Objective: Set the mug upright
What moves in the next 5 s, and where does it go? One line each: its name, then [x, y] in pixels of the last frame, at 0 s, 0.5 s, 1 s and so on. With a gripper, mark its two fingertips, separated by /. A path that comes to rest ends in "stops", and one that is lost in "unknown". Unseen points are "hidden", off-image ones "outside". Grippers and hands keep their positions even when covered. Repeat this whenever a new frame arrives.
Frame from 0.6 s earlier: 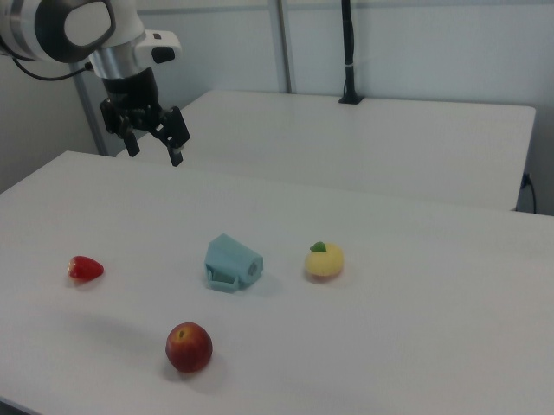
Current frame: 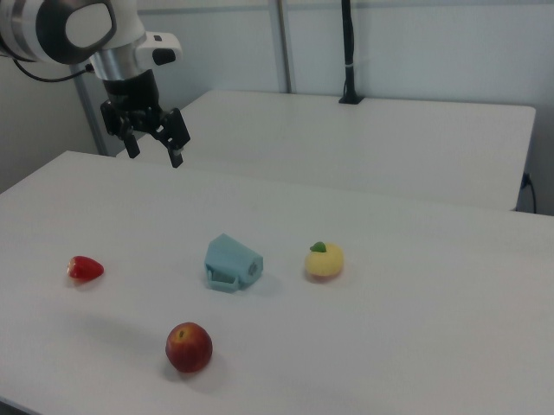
gripper: [177, 165]/[138, 157] [177, 165]/[138, 157] [177, 165]/[138, 157] [177, 165]/[138, 157] [185, 172]/[148, 164] [196, 180]/[165, 177] [205, 192]/[182, 192] [217, 218]/[196, 220] [227, 235]/[206, 239] [239, 245]/[219, 251] [248, 261]/[232, 267]

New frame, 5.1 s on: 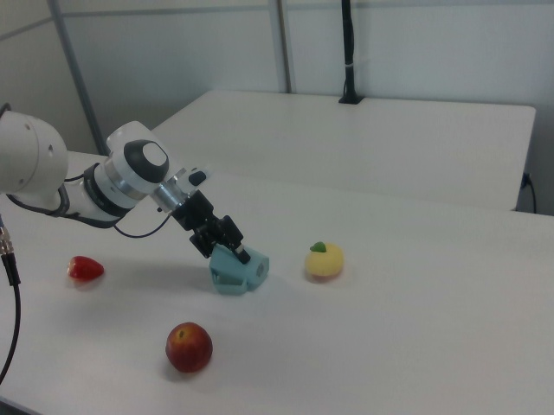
light blue mug: [238, 267] [225, 253] [211, 240] [198, 227] [202, 229] [206, 232] [206, 236] stops
gripper: [248, 261]/[233, 267] [246, 256]/[243, 258] [240, 254]/[238, 255] [216, 231]/[213, 230] [219, 222]/[216, 221] [225, 237]/[222, 235] [222, 244]/[219, 243] [224, 251]/[217, 249] [236, 231]/[204, 221] [203, 186]/[167, 177] [163, 167]/[134, 151]

